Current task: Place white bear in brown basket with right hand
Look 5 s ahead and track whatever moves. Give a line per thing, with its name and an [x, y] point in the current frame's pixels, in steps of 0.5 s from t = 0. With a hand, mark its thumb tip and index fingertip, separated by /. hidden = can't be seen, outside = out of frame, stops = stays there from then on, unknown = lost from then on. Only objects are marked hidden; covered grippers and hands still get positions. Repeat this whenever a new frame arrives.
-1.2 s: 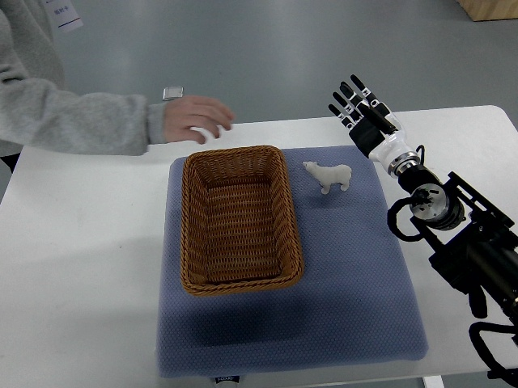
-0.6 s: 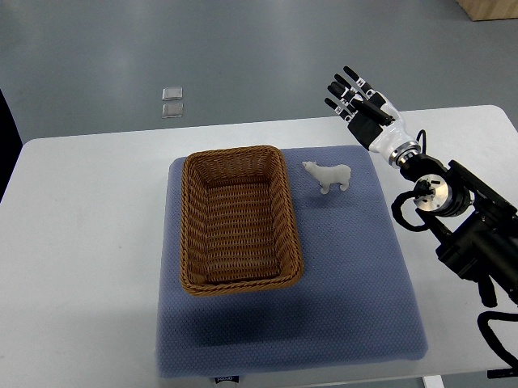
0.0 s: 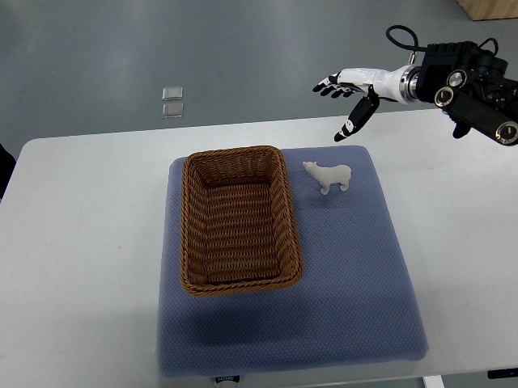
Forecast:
white toy bear: [328, 176] [328, 176] [328, 176] [329, 165] [306, 148] [250, 146] [212, 165] [223, 197] [226, 207] stops
black and white robot hand: [337, 138]/[314, 90] [327, 174]/[303, 129] [322, 193]/[306, 155] [323, 180]/[317, 150] [302, 164]/[296, 133] [250, 164]/[241, 130] [213, 184]/[201, 149] [223, 215]/[211, 183] [230, 226]/[207, 188] [241, 190]/[208, 148] [273, 100]/[267, 47]

